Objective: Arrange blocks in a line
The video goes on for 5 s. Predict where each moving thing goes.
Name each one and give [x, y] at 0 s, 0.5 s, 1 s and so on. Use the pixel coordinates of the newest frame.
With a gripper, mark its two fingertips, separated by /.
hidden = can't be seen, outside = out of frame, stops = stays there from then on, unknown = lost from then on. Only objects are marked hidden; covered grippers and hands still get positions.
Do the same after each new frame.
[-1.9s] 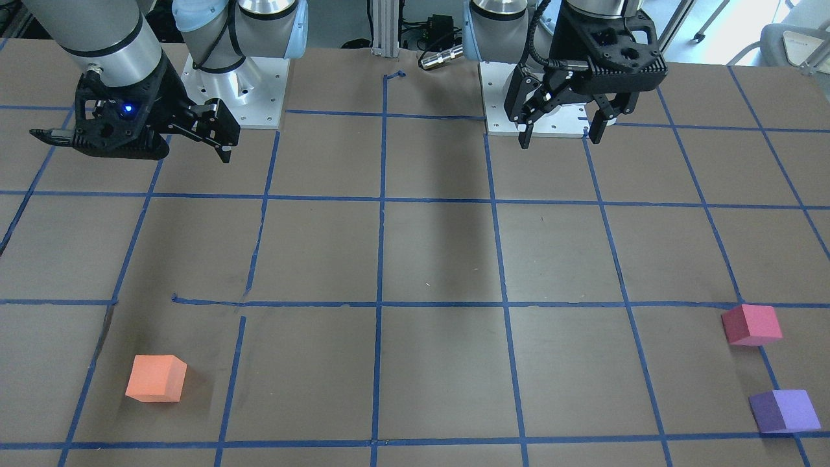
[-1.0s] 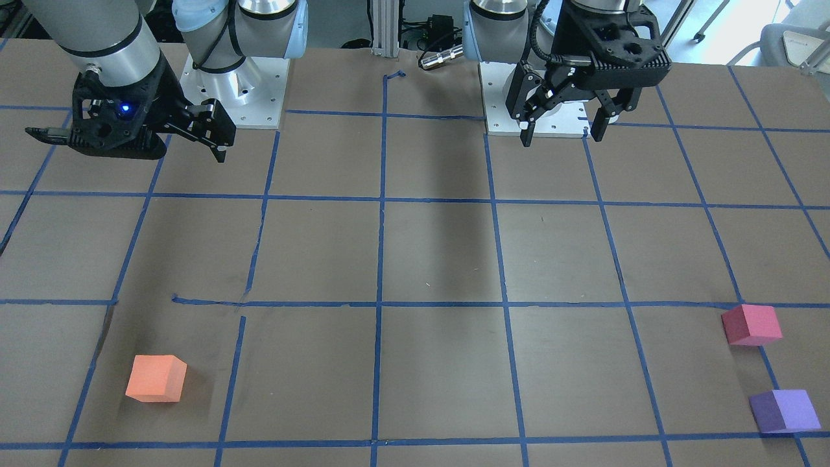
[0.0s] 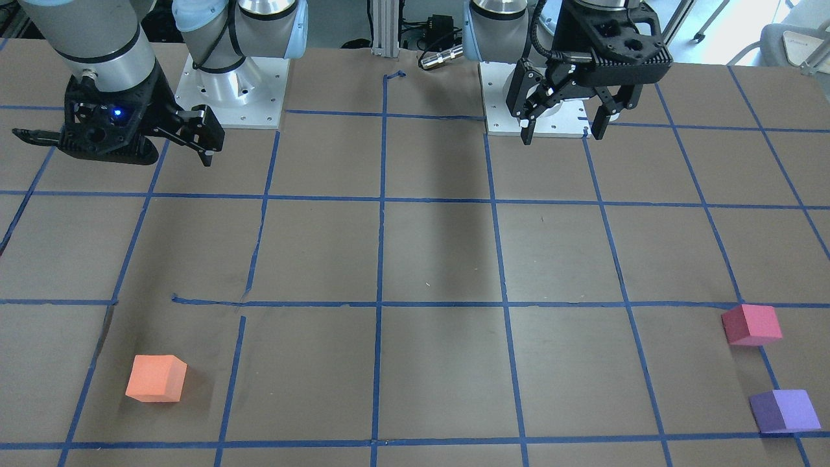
orange block: [157, 379] [157, 379] [157, 379] [157, 379] [157, 379] [157, 379] [157, 379] [170, 383] [211, 383] [304, 371] [369, 361]
robot's right gripper: [208, 161]/[142, 156] [196, 200]/[127, 195] [177, 277]/[111, 270] [176, 342]/[115, 338] [185, 375]/[127, 373] [185, 377]/[129, 375] [184, 377]/[133, 376] [187, 381]/[153, 380] [230, 382]/[197, 377] [325, 370]/[293, 364] [391, 354]/[360, 351]

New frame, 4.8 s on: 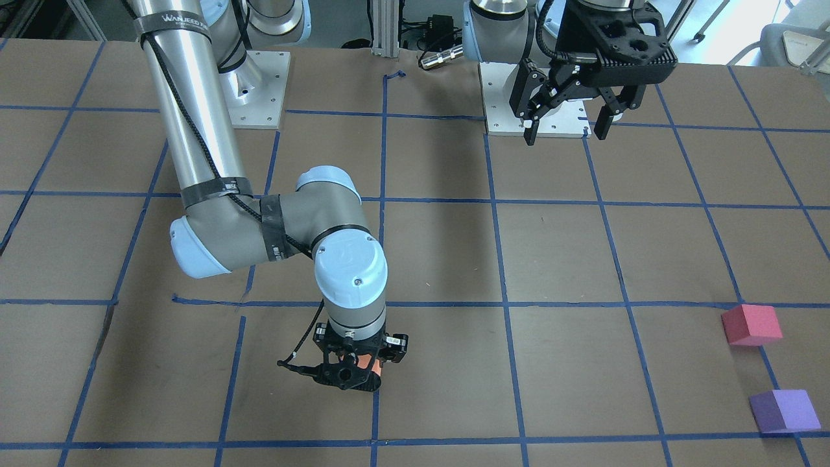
orange block: [363, 363] [380, 357] [396, 352] [396, 352] [396, 352] [396, 352] [396, 352] [396, 352] [396, 352] [396, 352] [448, 375]
robot's left gripper: [595, 138]/[531, 143] [596, 138]/[532, 143] [601, 140]/[537, 146] [620, 185]/[557, 192] [599, 268]/[539, 272] [491, 310]/[435, 315] [420, 337]/[367, 332] [420, 349]/[369, 344] [421, 354]/[372, 349] [413, 357]/[379, 354] [446, 370]/[416, 371]
robot's right gripper: [376, 361]/[344, 356] [403, 349]/[373, 347] [415, 348]/[377, 347] [422, 343]/[372, 341] [342, 323]/[282, 322] [252, 220]/[183, 218] [247, 202]/[177, 199] stops

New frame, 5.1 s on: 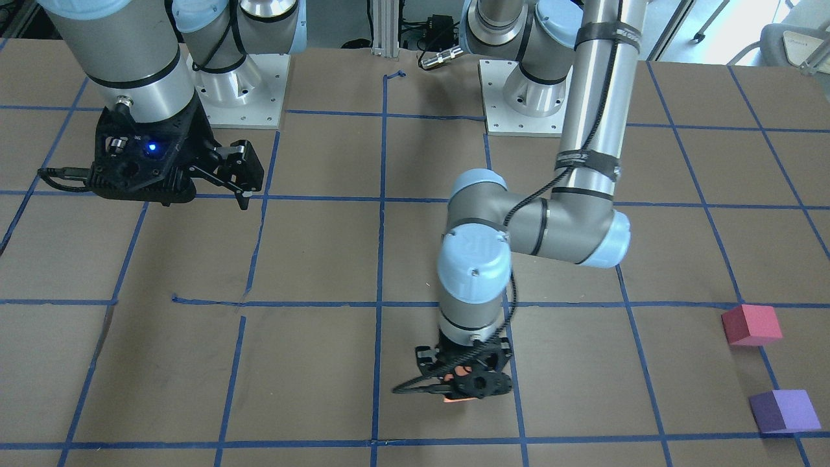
orange block: [459, 380] [596, 373] [727, 366] [792, 357] [786, 354] [778, 352] [775, 358] [773, 364] stops
robot's left gripper: [471, 376]/[440, 379] [617, 379]/[590, 390] [729, 364]/[701, 371] [791, 354]/[764, 358] [797, 362]/[771, 365] [782, 353]/[756, 354] [790, 360]/[762, 360] [784, 368]/[757, 367] [775, 374]/[749, 373] [771, 373]/[743, 372] [799, 370]/[752, 368]

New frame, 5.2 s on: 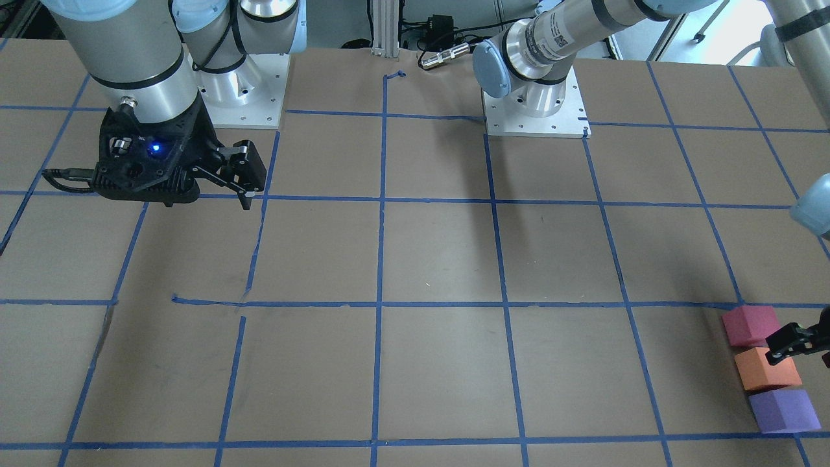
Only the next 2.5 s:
robot's left gripper: [821, 362]/[770, 360] outside/[784, 265] [737, 200]/[676, 205] [588, 189]/[522, 196] [564, 187]/[498, 191] [565, 181]/[499, 182]
robot's right gripper: [246, 204]/[176, 201] [246, 204]/[176, 201] [233, 202]/[161, 200] [226, 197]/[154, 195] [235, 188]/[163, 188] [233, 188]/[161, 189]

